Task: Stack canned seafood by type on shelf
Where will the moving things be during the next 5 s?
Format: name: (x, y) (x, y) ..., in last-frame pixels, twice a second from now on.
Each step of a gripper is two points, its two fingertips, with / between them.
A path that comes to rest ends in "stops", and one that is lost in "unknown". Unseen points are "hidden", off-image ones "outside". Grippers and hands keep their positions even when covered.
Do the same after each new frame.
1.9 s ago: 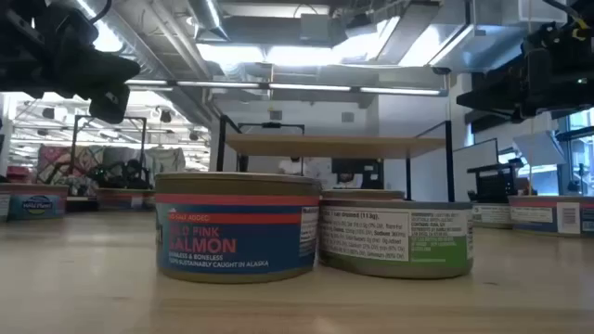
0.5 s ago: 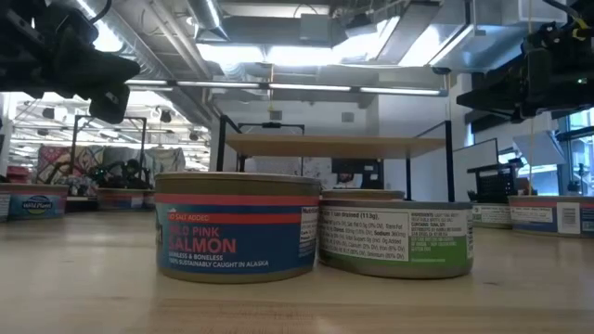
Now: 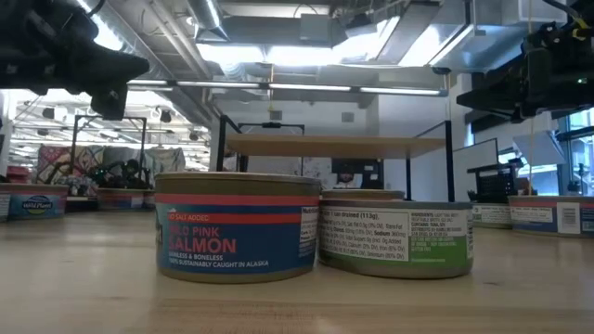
robot's left gripper: (148, 65)/(147, 65) (149, 37)/(148, 36) (162, 44)/(161, 43) (210, 47)/(210, 46) (278, 73)/(278, 72) (287, 122)/(289, 117) (269, 150)/(268, 144) (249, 194)/(247, 194) (225, 191)/(220, 190) (211, 163)/(204, 159) (218, 157)/(211, 150)
robot's right gripper: (456, 103)/(456, 103) (456, 100)/(456, 100) (456, 98)/(456, 98) (456, 100)/(456, 100) (456, 101)/(456, 101) (457, 101)/(457, 101) (453, 105)/(453, 105) (423, 105)/(423, 105) (343, 103)/(343, 103) (285, 114)/(287, 118) (290, 134)/(292, 142)

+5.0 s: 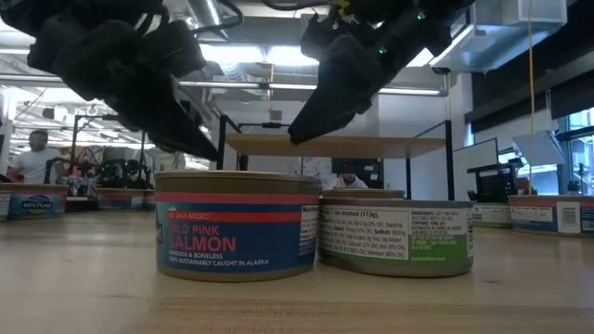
robot's left gripper: (218, 157)/(211, 150) (215, 181)/(210, 178) (203, 188)/(199, 185) (199, 193)/(195, 191) (201, 190)/(198, 188) (202, 190)/(199, 187) (201, 191)/(198, 189) (202, 187)/(198, 185) (191, 162)/(187, 158) (170, 186)/(164, 183) (170, 199)/(165, 198)
robot's right gripper: (290, 134)/(292, 142) (286, 171)/(287, 176) (276, 182)/(280, 186) (266, 171)/(261, 163) (266, 204)/(247, 169) (250, 221)/(232, 179) (240, 222)/(223, 179) (240, 223)/(223, 181) (238, 220)/(223, 178) (235, 218)/(223, 178) (230, 217)/(217, 176)

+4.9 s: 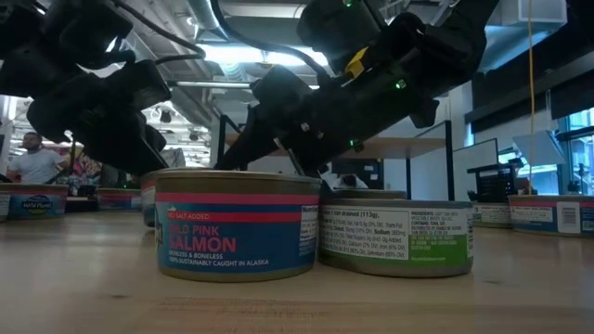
blue and pink salmon can: (183, 199) (187, 190) (192, 182) (197, 174) (310, 82) (362, 92) (388, 124) (390, 131) (391, 134) stops
robot's left gripper: (169, 200)/(164, 199) (169, 199)/(165, 196) (170, 198)/(166, 196) (169, 188)/(164, 186) (185, 158)/(182, 155) (195, 155)/(196, 154) (196, 155)/(197, 154) (196, 154)/(196, 155) (197, 154)/(196, 154) (196, 154)/(196, 154) (208, 147)/(207, 143)
robot's right gripper: (231, 218)/(218, 177) (229, 213)/(215, 171) (199, 212)/(190, 172) (218, 188)/(209, 162) (320, 75)/(313, 62) (376, 98)/(376, 89) (388, 130)/(389, 122) (392, 135)/(391, 127) (398, 134)/(397, 118) (382, 97)/(379, 99) (390, 121)/(376, 124)

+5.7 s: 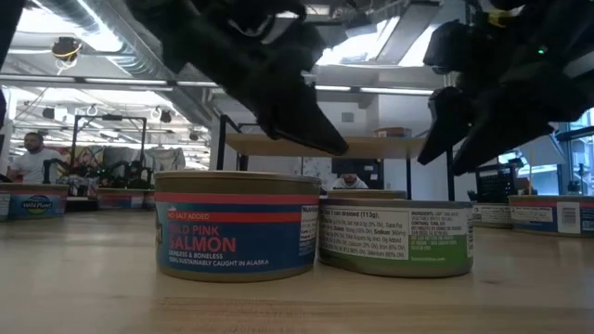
blue and pink salmon can: (363, 214) (363, 214) (372, 215) (367, 213) (362, 211) (361, 211) (356, 207) (356, 196) (358, 192) (359, 189) (360, 188)
robot's left gripper: (342, 152)/(345, 151) (350, 175)/(350, 173) (354, 199)/(354, 199) (341, 203)/(341, 202) (340, 202)/(340, 200) (340, 203)/(340, 201) (340, 202)/(340, 200) (332, 178)/(333, 173) (311, 170)/(311, 167) (311, 170)/(310, 168) (283, 197)/(280, 197)
robot's right gripper: (451, 173)/(420, 162) (452, 169)/(421, 158) (447, 172)/(412, 160) (403, 213)/(370, 169) (395, 235)/(362, 182) (387, 240)/(356, 192) (373, 233)/(360, 208) (374, 217)/(363, 192) (378, 207)/(368, 185) stops

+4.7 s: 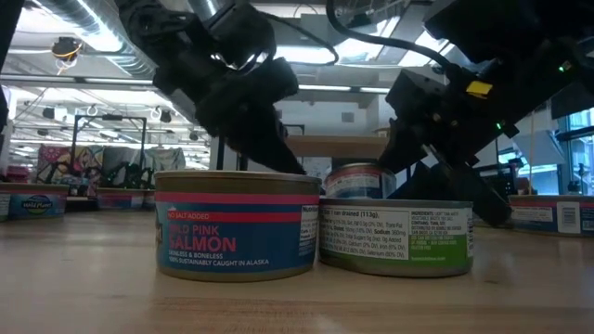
blue and pink salmon can: (360, 188) (361, 188) (358, 180) (354, 170) (350, 128) (380, 82) (394, 93) (393, 112) (393, 114) (392, 118) (392, 120)
robot's left gripper: (302, 179)/(300, 178) (275, 203)/(271, 203) (269, 201)/(267, 199) (262, 185)/(258, 182) (242, 166)/(237, 162) (240, 167)/(235, 163) (245, 162)/(242, 159) stops
robot's right gripper: (379, 208)/(369, 186) (378, 207)/(370, 185) (378, 206)/(370, 185) (363, 182)/(359, 161) (361, 129)/(358, 112) (392, 79)/(392, 67) (397, 104)/(397, 93) (396, 115)/(397, 105) (395, 117)/(395, 108) (396, 120)/(398, 105) (376, 79)/(378, 73)

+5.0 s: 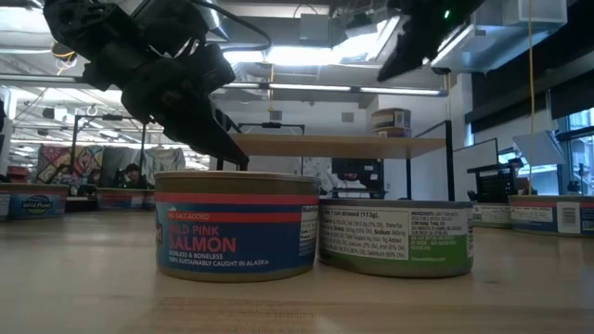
green and white tuna can: (395, 238) (395, 238) (395, 238) (393, 236) (388, 232) (383, 228) (378, 225) (372, 221) (364, 218) (356, 214) (351, 212)
robot's left gripper: (246, 162)/(242, 160) (258, 145)/(255, 141) (294, 85)/(290, 69) (353, 87)/(358, 55) (352, 163)/(357, 151) (359, 204)/(362, 202) (354, 190)/(358, 189) (357, 182)/(359, 180) (344, 202)/(345, 203) (328, 210)/(330, 209) (320, 210)/(322, 208)
robot's right gripper: (376, 79)/(378, 73) (401, 98)/(379, 99) (482, 124)/(434, 118) (569, 148)/(491, 147) (575, 116)/(484, 130) (561, 161)/(476, 156) (482, 158)/(440, 136) (457, 158)/(421, 139) (447, 170)/(411, 155) (427, 188)/(395, 164) (402, 189)/(381, 160)

